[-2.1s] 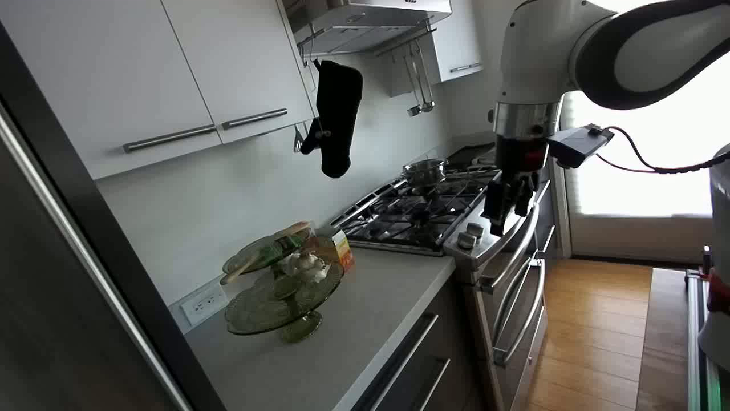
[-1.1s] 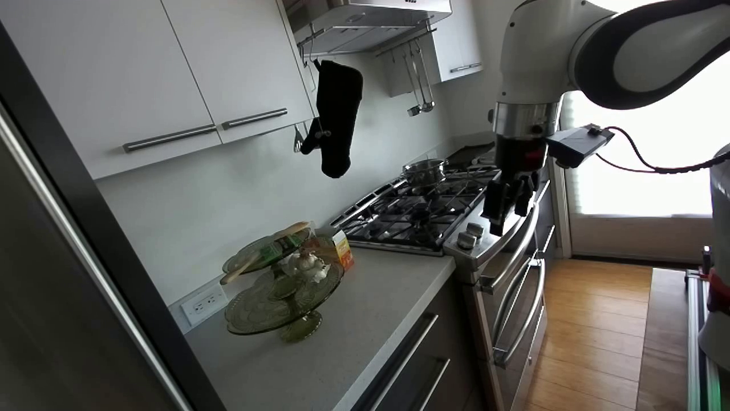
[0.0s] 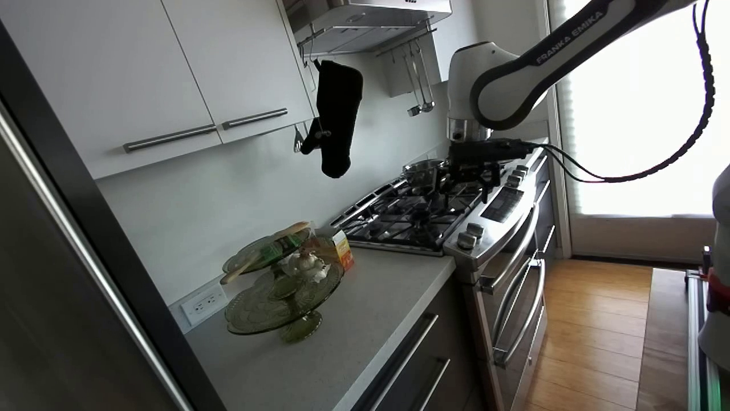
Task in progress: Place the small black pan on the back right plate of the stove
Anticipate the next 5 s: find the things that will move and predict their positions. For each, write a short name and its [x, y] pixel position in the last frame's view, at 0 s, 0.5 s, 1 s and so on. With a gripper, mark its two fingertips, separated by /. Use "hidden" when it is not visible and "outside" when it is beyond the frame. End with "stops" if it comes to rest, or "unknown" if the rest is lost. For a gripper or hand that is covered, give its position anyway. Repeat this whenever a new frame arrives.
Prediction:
small black pan: [416, 212] [416, 212] [416, 212] [416, 212] [416, 212] [416, 212] [416, 212] [416, 212] [416, 212] [416, 211] [427, 198]
gripper: [482, 202]/[447, 207] [462, 199]/[430, 202] [456, 199]/[424, 201] [452, 199]/[423, 201] [440, 213]/[414, 215] [434, 218]/[408, 221] [432, 221]/[408, 223] [424, 225]/[414, 226] [421, 226]/[414, 227] [421, 225]/[416, 226] [423, 204]/[418, 204]

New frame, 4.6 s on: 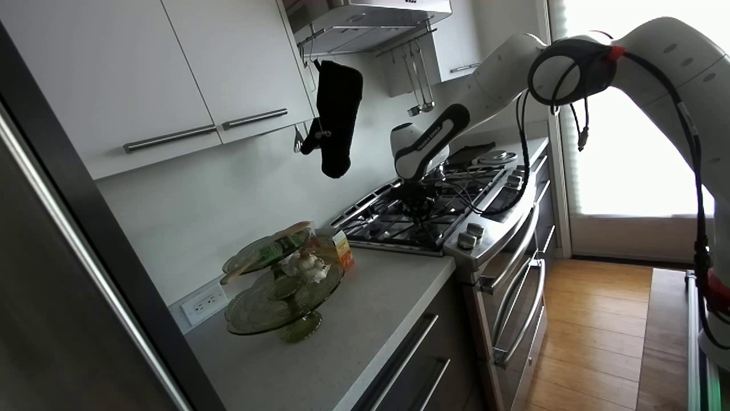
small black pan: [416, 210] [429, 196] [442, 183] [450, 176] [455, 171] [457, 173] [459, 175] [460, 176] [459, 178] [458, 178] [461, 171]
gripper: [421, 224]/[416, 224] [426, 199]/[421, 199] [453, 182]/[449, 182] [455, 182]/[451, 182] [466, 173]/[462, 173] [468, 174]/[464, 174] [468, 177]/[464, 178] [471, 182]/[466, 183] [473, 186]/[468, 186] [476, 182]/[461, 183] [482, 176]/[461, 179]

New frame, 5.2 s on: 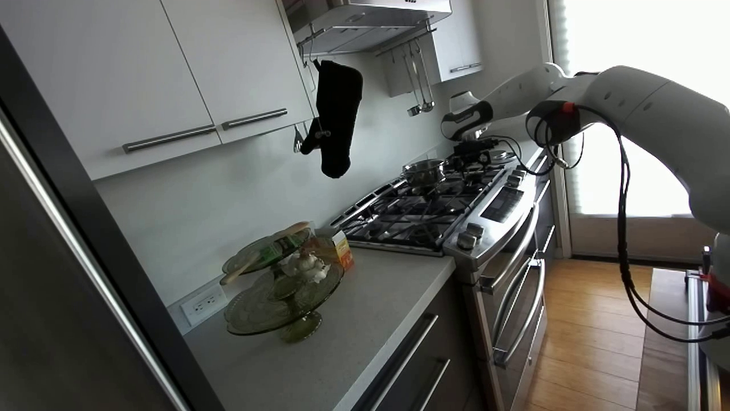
gripper: [485, 173]/[465, 178] [485, 177]/[478, 179] [482, 186]/[481, 186] [477, 186]/[477, 186] stops

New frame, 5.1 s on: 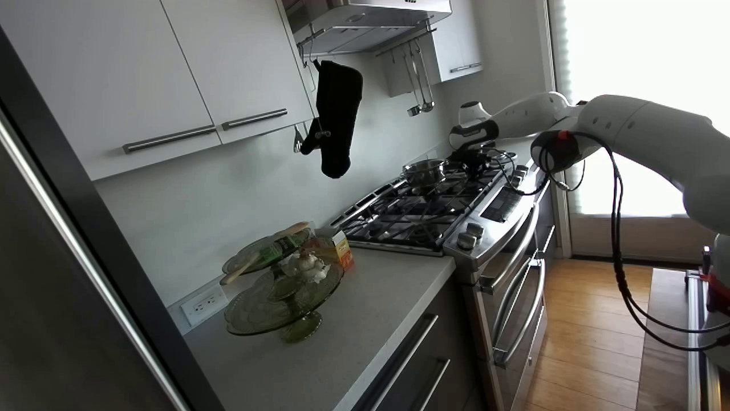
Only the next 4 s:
gripper: [475, 181]/[475, 181] [476, 179]/[476, 179] [476, 180]/[476, 180] [478, 178]/[478, 178] [479, 176]/[479, 176] [477, 176]/[476, 176] [476, 176]/[476, 176] [478, 172]/[478, 172] [472, 156]/[461, 156]

